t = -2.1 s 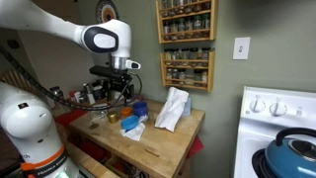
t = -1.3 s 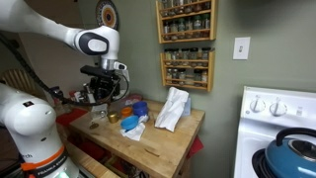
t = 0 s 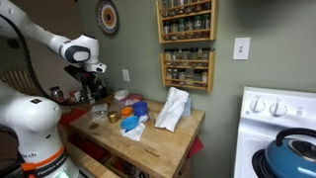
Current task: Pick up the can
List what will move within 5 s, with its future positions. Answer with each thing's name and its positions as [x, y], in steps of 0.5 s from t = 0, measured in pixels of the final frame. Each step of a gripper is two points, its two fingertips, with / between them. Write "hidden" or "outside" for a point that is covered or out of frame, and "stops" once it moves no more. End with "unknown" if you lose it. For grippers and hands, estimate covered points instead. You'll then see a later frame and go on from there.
gripper: [93, 97]/[85, 91] [100, 100]/[96, 93] [101, 100]/[98, 92] [102, 107]/[104, 98] [98, 110]/[103, 102] [98, 110]/[106, 102] [97, 112]/[108, 106] [92, 115]/[105, 111] [92, 114]/[105, 112] [95, 115]/[107, 113] [98, 114]/[107, 113]

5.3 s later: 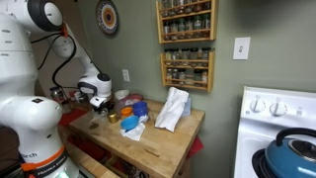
gripper: [100, 114]/[108, 112] [100, 113]/[112, 111] [99, 114]/[111, 111] [101, 114]/[109, 112] [102, 114]/[110, 112] [101, 114]/[108, 111] [99, 103]/[107, 100] [98, 101]/[107, 97] [99, 109]/[111, 105] [103, 113]/[113, 109] [104, 115]/[114, 110]

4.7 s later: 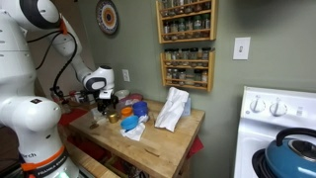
silver rectangular can: [100, 114] [100, 114] [100, 114] [99, 114] [98, 111] [97, 111] [93, 111] stops
gripper: [104, 114]/[114, 109] [104, 116]/[113, 111] [105, 116]/[111, 112] [104, 115]/[110, 111] [102, 111]/[108, 108] [98, 108]/[105, 105] [95, 107]/[102, 104] [92, 106]/[99, 103] [90, 104]/[99, 100] [89, 99]/[98, 94] [90, 89]/[95, 84]

